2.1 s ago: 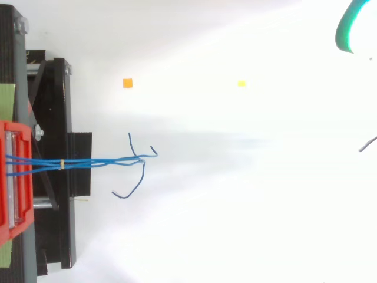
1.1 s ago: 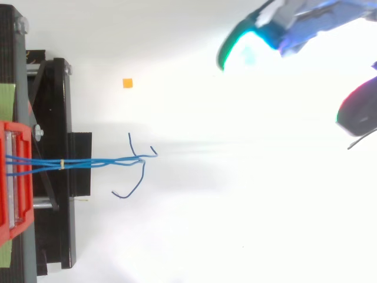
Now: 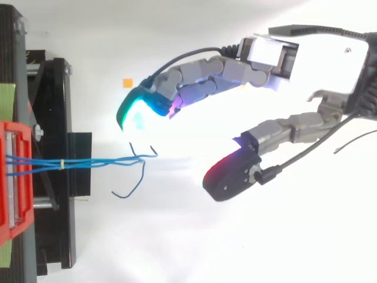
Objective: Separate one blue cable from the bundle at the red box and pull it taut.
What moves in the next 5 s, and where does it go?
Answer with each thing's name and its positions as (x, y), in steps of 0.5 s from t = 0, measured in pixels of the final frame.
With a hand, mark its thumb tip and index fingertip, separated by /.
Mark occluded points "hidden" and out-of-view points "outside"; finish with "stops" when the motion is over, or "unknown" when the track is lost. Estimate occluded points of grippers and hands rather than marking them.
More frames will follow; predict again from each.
robot hand with glowing fingertips: (199, 183)/(130, 137) (178, 176)/(116, 138) (157, 169)/(102, 138) (141, 165)/(92, 143) (128, 168)/(83, 149) (119, 181)/(84, 165) (116, 190)/(89, 177) (107, 192)/(81, 178) (100, 194)/(76, 180) (98, 198)/(76, 185) (96, 204)/(73, 191)

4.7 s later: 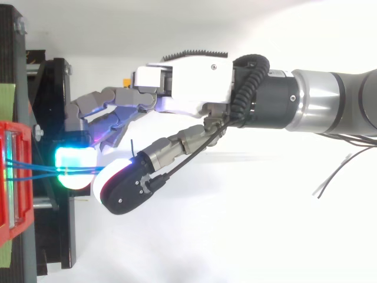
blue cable bundle: (88, 170) (89, 170) (90, 169) (92, 166) (92, 167) (92, 168) (92, 169) (92, 166) (91, 163) stops
robot hand with glowing fingertips: (98, 199)/(76, 186) (95, 208)/(71, 193) (92, 209)/(72, 199) (88, 197)/(75, 196) (83, 196)/(75, 198) (79, 194)/(74, 199) (76, 193)/(73, 199) (78, 190)/(74, 194) (81, 186)/(76, 188) (82, 184)/(76, 184) (81, 182)/(77, 182)

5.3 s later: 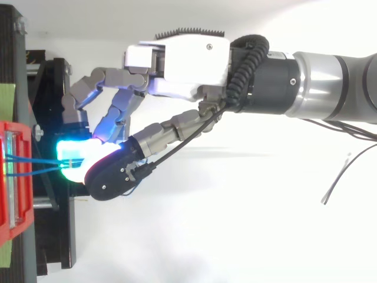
blue cable bundle: (91, 163) (93, 164) (94, 167) (94, 171) (96, 175) (99, 176) (98, 175) (98, 177) (99, 177) (100, 173) (100, 172)
robot hand with glowing fingertips: (81, 181)/(78, 180) (73, 182)/(72, 185) (68, 186)/(68, 189) (76, 197)/(71, 191) (86, 211)/(76, 195) (70, 200)/(75, 196) (81, 212)/(79, 196) (83, 220)/(78, 199) (81, 215)/(79, 199) (67, 194)/(81, 196) (75, 204)/(82, 195)

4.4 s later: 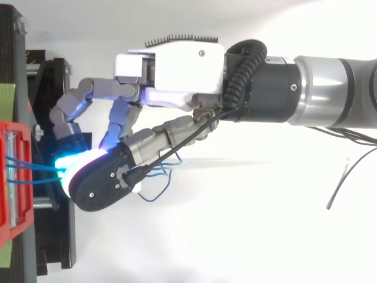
robot hand with glowing fingertips: (66, 192)/(81, 196) (74, 202)/(82, 195) (81, 212)/(83, 194) (77, 207)/(83, 196) (69, 199)/(84, 198) (70, 203)/(85, 200) (77, 211)/(85, 200) (78, 208)/(84, 199) (74, 200)/(82, 199) (74, 200)/(79, 200) (74, 199)/(76, 202)

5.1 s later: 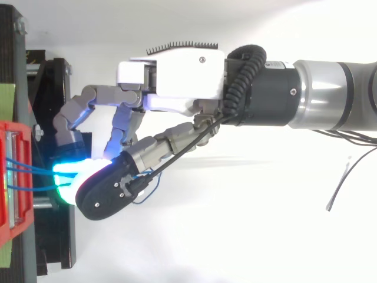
robot hand with glowing fingertips: (74, 199)/(75, 202) (76, 203)/(79, 202) (78, 207)/(82, 201) (81, 211)/(85, 201) (82, 213)/(82, 203) (71, 198)/(81, 203) (72, 201)/(83, 202) (78, 209)/(85, 201) (94, 225)/(87, 198) (83, 215)/(86, 200) (77, 206)/(85, 200)

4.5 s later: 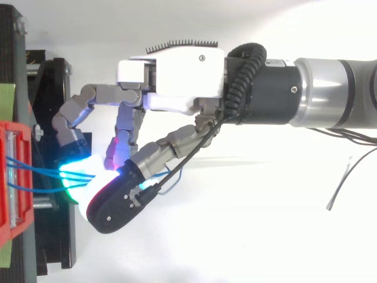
blue cable bundle: (100, 179) (100, 178) (100, 177) (100, 176) (100, 175) (101, 179) (100, 183) (101, 184) (102, 185) (101, 188) (99, 191)
robot hand with glowing fingertips: (83, 215)/(86, 200) (77, 206)/(85, 200) (71, 198)/(84, 200) (65, 189)/(84, 199) (69, 198)/(83, 199) (82, 206)/(92, 200) (92, 221)/(91, 200) (94, 226)/(87, 202) (96, 230)/(83, 204) (81, 219)/(79, 205) (72, 217)/(77, 206)

